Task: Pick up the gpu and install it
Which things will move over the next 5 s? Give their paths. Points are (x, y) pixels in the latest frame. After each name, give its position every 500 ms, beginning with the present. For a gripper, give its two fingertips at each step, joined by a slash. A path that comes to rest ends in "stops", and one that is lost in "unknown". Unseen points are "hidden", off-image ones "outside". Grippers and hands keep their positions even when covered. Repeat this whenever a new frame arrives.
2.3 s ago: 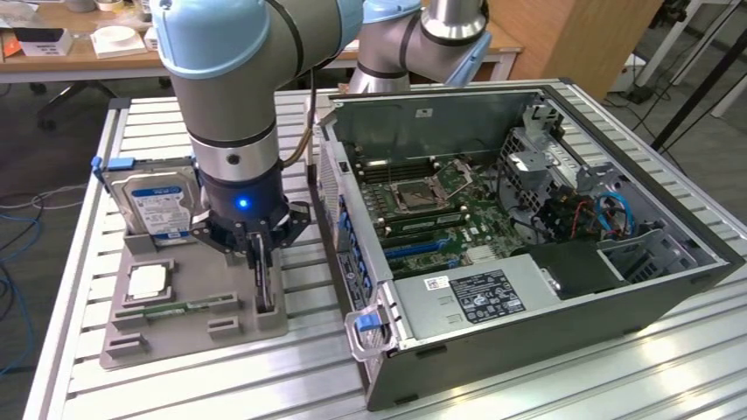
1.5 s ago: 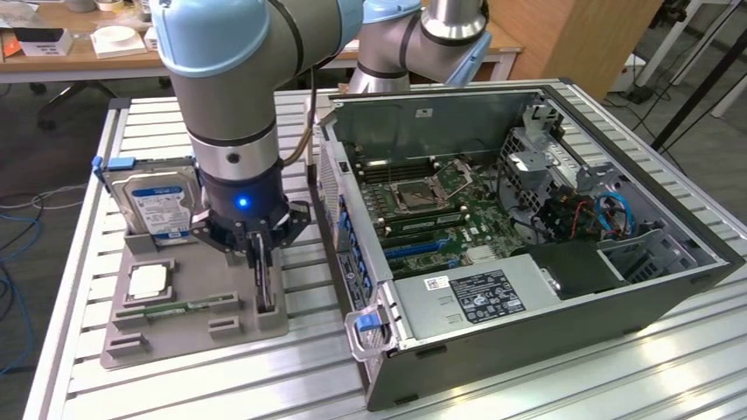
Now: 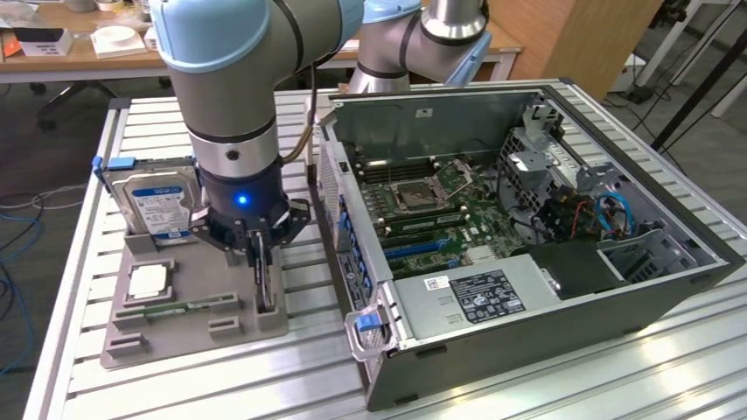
graphics card: (261, 265) (261, 264) (261, 262) (261, 260) (261, 258) (260, 255) (259, 252) stops
gripper: (267, 261)/(254, 263) (267, 261)/(254, 262) (267, 259)/(254, 261) (266, 257)/(253, 258) (266, 255)/(253, 256) (266, 252)/(252, 254) (265, 249)/(252, 251) stops

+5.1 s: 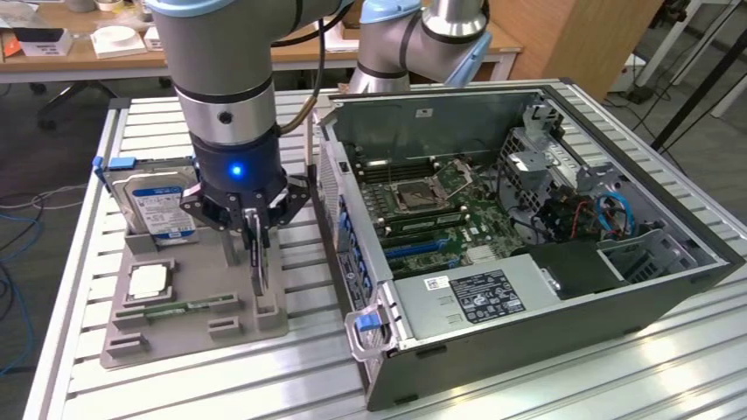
graphics card: (258, 247) (257, 246) (256, 244) (256, 241) (256, 241) (256, 240) (255, 237) (254, 234) (253, 229) (252, 224) (251, 220)
gripper: (265, 244)/(250, 245) (264, 243)/(250, 244) (264, 240)/(250, 241) (264, 238)/(249, 240) (264, 238)/(249, 240) (263, 237)/(249, 239) (263, 235)/(249, 236) (263, 230)/(248, 231) (261, 224)/(246, 225) (260, 219)/(245, 220) (260, 216)/(244, 218)

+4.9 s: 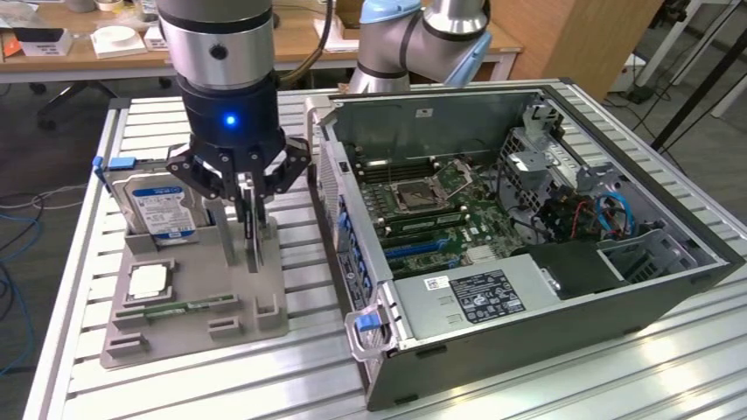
graphics card: (251, 220) (251, 219) (251, 218) (251, 217) (251, 215) (250, 211) (250, 205) (249, 199) (248, 195) (247, 189) (246, 183)
gripper: (260, 216)/(244, 218) (259, 216)/(244, 218) (259, 216)/(244, 218) (259, 216)/(244, 218) (259, 213)/(243, 214) (258, 207)/(242, 209) (257, 202)/(241, 203) (256, 196)/(240, 198) (255, 191)/(239, 192) (254, 185)/(238, 186) (254, 179)/(237, 180)

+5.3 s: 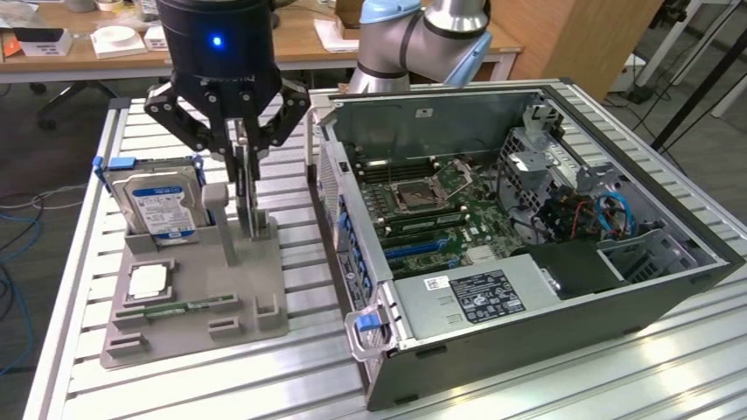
graphics card: (245, 180) (244, 177) (244, 174) (243, 171) (247, 171) (254, 170) (262, 170) (270, 169) stops
gripper: (253, 176)/(236, 177) (252, 170)/(235, 171) (252, 168)/(235, 169) (252, 168)/(235, 169) (256, 168)/(238, 169) (262, 167)/(245, 168) (270, 166)/(253, 167) (277, 165)/(260, 166) stops

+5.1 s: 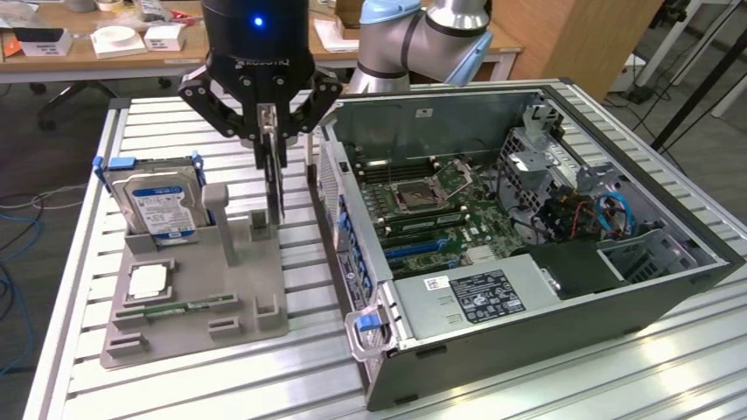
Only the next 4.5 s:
graphics card: (273, 168) (273, 165) (272, 163) (278, 162) (285, 161) (296, 160) (307, 160) (319, 159) (331, 158) (338, 157)
gripper: (280, 164)/(263, 165) (279, 160)/(262, 161) (279, 158)/(262, 159) (283, 158)/(266, 159) (291, 157)/(275, 158) (302, 156)/(285, 157) (312, 155)/(295, 156) (323, 154)/(307, 155) (335, 152)/(319, 153) (346, 151)/(330, 152)

